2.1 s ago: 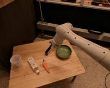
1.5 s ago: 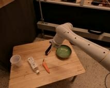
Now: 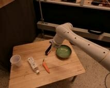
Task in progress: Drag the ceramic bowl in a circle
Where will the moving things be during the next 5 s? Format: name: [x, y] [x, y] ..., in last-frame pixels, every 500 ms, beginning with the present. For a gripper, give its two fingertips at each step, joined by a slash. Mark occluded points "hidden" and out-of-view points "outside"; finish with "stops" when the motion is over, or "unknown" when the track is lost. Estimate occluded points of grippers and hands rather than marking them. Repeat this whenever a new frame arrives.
robot's right gripper: [52, 50]/[52, 51] [52, 50]/[52, 51] [60, 48]/[60, 49] [64, 47]/[65, 48] [64, 47]/[64, 48] [64, 47]/[64, 48] [66, 47]/[66, 48] [68, 47]/[68, 48] [72, 48]/[71, 49] [71, 45]/[70, 45] [72, 44]/[71, 44]

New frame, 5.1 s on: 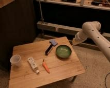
robot's right gripper: [73, 44]/[72, 44] [76, 50]/[72, 50] [78, 52]/[69, 51] [77, 52]/[68, 50] [75, 52]/[66, 50] [71, 52]/[65, 50] [73, 53]/[66, 52] [75, 52]/[67, 51] [75, 53]/[66, 52] [73, 53]/[67, 52] [72, 53]/[66, 53]

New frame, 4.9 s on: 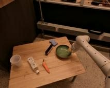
green ceramic bowl: [64, 52] [63, 52] [63, 52] [59, 53] [55, 54] [56, 55] [61, 56] [67, 59] [66, 65] [57, 67] [50, 62]
orange carrot: [46, 67] [46, 67] [46, 67] [46, 67] [46, 67] [46, 67] [46, 67] [46, 67] [46, 67] [44, 67] [41, 66]
robot's right gripper: [72, 53]/[66, 52] [71, 53]/[66, 53] [69, 53]/[66, 53] [65, 51]/[64, 51] [59, 48]/[58, 49] [60, 50]/[59, 51] [66, 51]/[65, 51] [74, 54]/[73, 54] [70, 60]/[70, 60] [58, 58]/[58, 58] [50, 53]/[50, 54]

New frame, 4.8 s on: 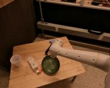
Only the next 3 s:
green ceramic bowl: [51, 65] [50, 58] [57, 55] [66, 59] [71, 67] [64, 69] [60, 71]
orange carrot: [42, 67] [41, 65] stops
robot's right gripper: [52, 55]/[52, 56] [52, 49]/[52, 50] [61, 49]/[61, 50] [71, 54]/[71, 54] [76, 60]/[75, 61] [68, 61]/[68, 62] [54, 60]/[54, 61]

